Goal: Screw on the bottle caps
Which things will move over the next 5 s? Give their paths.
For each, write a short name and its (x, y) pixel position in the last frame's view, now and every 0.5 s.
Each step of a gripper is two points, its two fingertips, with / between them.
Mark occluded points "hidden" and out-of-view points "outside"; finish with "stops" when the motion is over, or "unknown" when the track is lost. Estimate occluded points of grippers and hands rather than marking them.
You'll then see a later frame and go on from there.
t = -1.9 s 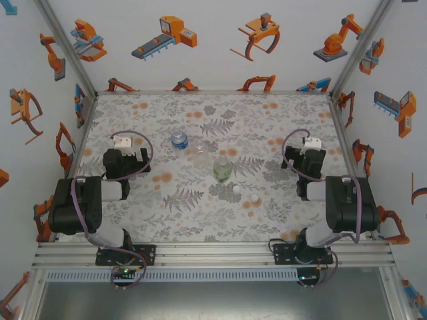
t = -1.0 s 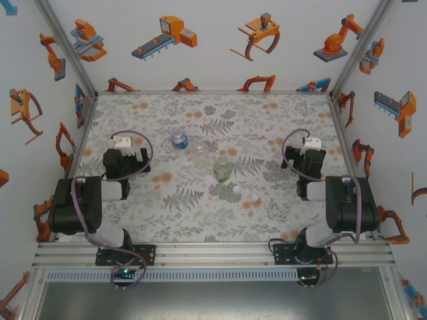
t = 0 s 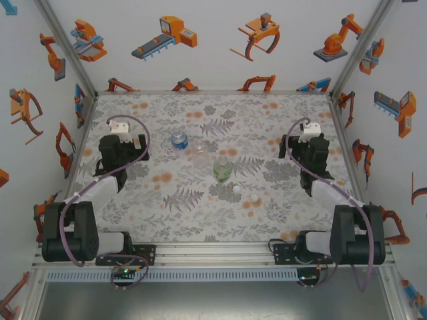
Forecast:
clear bottle with green label: (223, 167) (223, 167) (223, 167) (224, 166) (224, 165) (227, 160) (233, 142) (228, 136) (225, 132) (223, 130) (204, 122)
robot's left gripper: (123, 138)/(145, 138) (120, 124)/(144, 123) (123, 134)/(147, 135) (121, 132)/(144, 132) (125, 133)/(148, 135) (151, 129)/(168, 136) (185, 119)/(193, 137) (213, 121)/(215, 145) (232, 133)/(231, 149) (232, 136)/(231, 150) (207, 117)/(212, 128)
robot's right gripper: (284, 136)/(305, 135) (248, 133)/(267, 127) (218, 152)/(236, 142) (207, 160)/(223, 151) (211, 161)/(222, 154) (222, 148)/(234, 142) (224, 130)/(233, 122) (218, 133)/(222, 122) (218, 131)/(221, 119) (218, 131)/(222, 118) (223, 129)/(235, 115)

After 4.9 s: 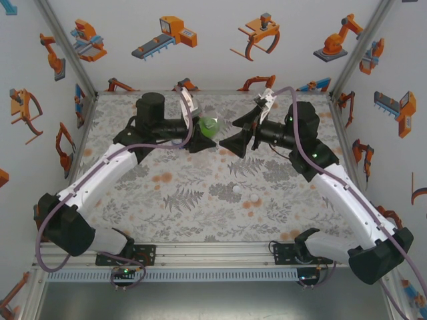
clear bottle with green label: (209, 126) (180, 105) (171, 117) stops
robot's left gripper: (214, 123)/(218, 135) (181, 105)/(188, 115) (172, 116)/(180, 124) stops
robot's right gripper: (222, 129)/(233, 113) (227, 138)/(240, 132) (238, 163)/(251, 162) (248, 181)/(260, 181) (261, 195)/(273, 196) (261, 196)/(271, 197) (262, 191)/(270, 192) (246, 162)/(254, 162) (240, 159)/(247, 159) (239, 159)/(248, 158) (238, 156)/(247, 156)

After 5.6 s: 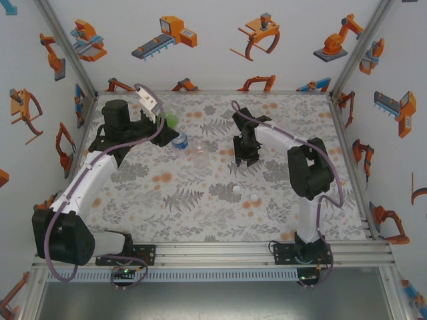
robot's right gripper: (238, 156)/(246, 156) (238, 157)/(247, 157) (239, 160)/(247, 159) (238, 160)/(242, 160) (242, 157)/(248, 160) (250, 154)/(260, 157) (240, 152)/(251, 152) (240, 155)/(249, 155) (242, 156)/(251, 156) (240, 155)/(249, 155) (240, 153)/(248, 154)

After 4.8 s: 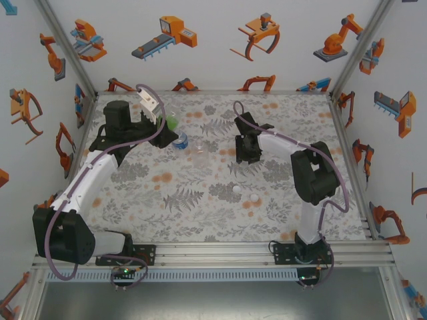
clear bottle with green label: (171, 120) (171, 120) (171, 120) (171, 120) (171, 120) (175, 123) (186, 134) (193, 147) (196, 155) stops
white bottle cap: (245, 164) (245, 164) (245, 164) (245, 164) (245, 164) (245, 162) (241, 151) (230, 140) (219, 143) (215, 147) (215, 148)
robot's left gripper: (170, 118)/(179, 126) (170, 118)/(179, 126) (170, 118)/(179, 126) (170, 118)/(179, 126) (170, 118)/(179, 126) (171, 119)/(180, 127) (190, 130)/(196, 141) (200, 143)/(201, 157) (201, 152)/(201, 166) stops
robot's right gripper: (239, 153)/(248, 153) (240, 155)/(248, 155) (240, 154)/(248, 154) (240, 154)/(248, 154) (240, 154)/(248, 154) (241, 154)/(248, 154) (236, 136)/(243, 134) (225, 130)/(229, 124) (216, 140)/(218, 131) (212, 146)/(213, 137) (212, 147)/(213, 138)

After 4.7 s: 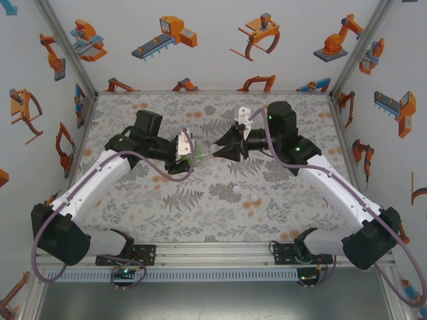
robot's right gripper: (212, 147)/(213, 138) (212, 147)/(213, 138) (212, 147)/(213, 138) (212, 148)/(212, 138) (211, 150)/(211, 140) (210, 151)/(210, 142) (209, 155)/(208, 145) (205, 146)/(207, 138) (210, 135)/(215, 138) (210, 132)/(220, 140) (220, 129)/(231, 124)

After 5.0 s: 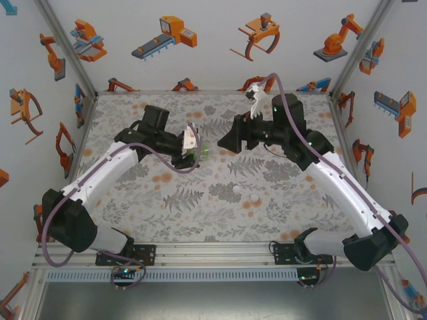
robot's left gripper: (206, 148)/(205, 162) (205, 155)/(203, 168) (205, 155)/(202, 168) (205, 156)/(203, 169) (205, 156)/(203, 169) (203, 153)/(202, 165) (205, 152)/(203, 165) (206, 157)/(203, 170) (206, 158)/(203, 171) (204, 158)/(202, 171) (203, 151)/(203, 164)
robot's right gripper: (220, 129)/(230, 124) (214, 149)/(217, 132) (211, 154)/(212, 142) (210, 152)/(211, 141) (210, 147)/(213, 140) (217, 136)/(221, 140) (222, 129)/(230, 129) (216, 150)/(219, 136) (212, 154)/(213, 144) (211, 148)/(213, 142) (217, 133)/(222, 137)

